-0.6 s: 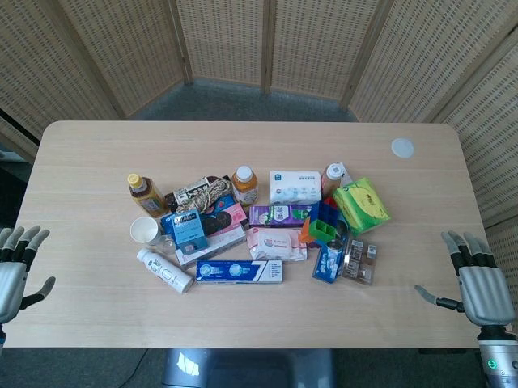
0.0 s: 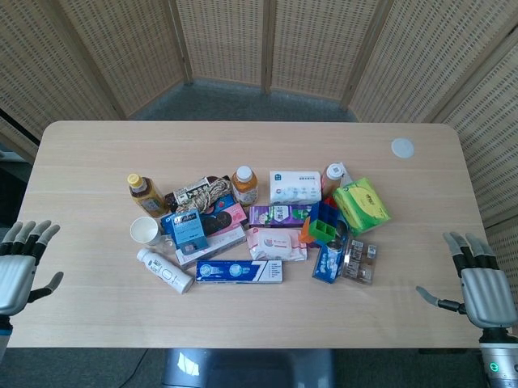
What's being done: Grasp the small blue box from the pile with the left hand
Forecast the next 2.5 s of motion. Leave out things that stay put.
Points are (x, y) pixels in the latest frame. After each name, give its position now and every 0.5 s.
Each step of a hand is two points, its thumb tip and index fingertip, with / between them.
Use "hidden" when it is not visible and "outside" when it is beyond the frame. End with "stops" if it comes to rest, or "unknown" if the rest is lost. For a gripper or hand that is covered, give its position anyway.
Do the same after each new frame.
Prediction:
small blue box: (189, 231) (189, 231) (189, 231) (192, 231) (202, 231) (206, 230)
left robot hand: (61, 273)/(58, 226) (102, 259)/(112, 212) (144, 248)/(163, 205) (170, 245)/(193, 205) (191, 243)/(213, 207) (194, 238)/(212, 208)
right robot hand: (417, 288)/(445, 234) (418, 287)/(446, 233) (425, 290)/(457, 235) (433, 291)/(468, 236) (441, 291)/(479, 237) (439, 290)/(476, 235)

